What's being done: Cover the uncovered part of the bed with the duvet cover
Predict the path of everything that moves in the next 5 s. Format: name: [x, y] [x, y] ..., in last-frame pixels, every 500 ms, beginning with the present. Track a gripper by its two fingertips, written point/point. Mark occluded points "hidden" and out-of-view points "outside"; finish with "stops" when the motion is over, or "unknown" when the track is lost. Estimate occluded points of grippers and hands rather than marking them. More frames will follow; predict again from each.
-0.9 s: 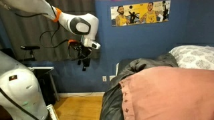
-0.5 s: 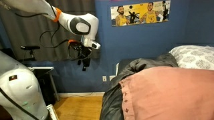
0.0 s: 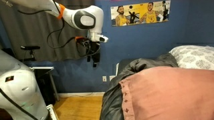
gripper: [94, 67]/[89, 62] [117, 59]/[108, 56] [136, 59]/[126, 56] [143, 60]/[132, 57] [146, 62]/[135, 58] [152, 66]/[140, 63] [156, 71]/[147, 69] [152, 70]/[150, 69] [144, 59]/[143, 59] [142, 56]/[142, 56] [141, 51]/[140, 51]

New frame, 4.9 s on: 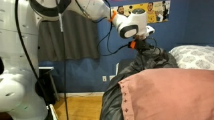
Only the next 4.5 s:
dark gray duvet cover: [135, 77] [134, 73] [132, 71] [132, 71] [130, 72] [127, 74] [126, 74] [126, 76] [128, 79] [128, 79]
gripper: [142, 53]/[141, 53] [130, 45]/[129, 45] [125, 43]/[124, 43] [124, 43]/[124, 44] [114, 50]/[113, 50] [105, 53]/[105, 53] [101, 54]/[100, 54] [101, 53]/[100, 53] [103, 47]/[99, 48] [117, 41]/[111, 42]

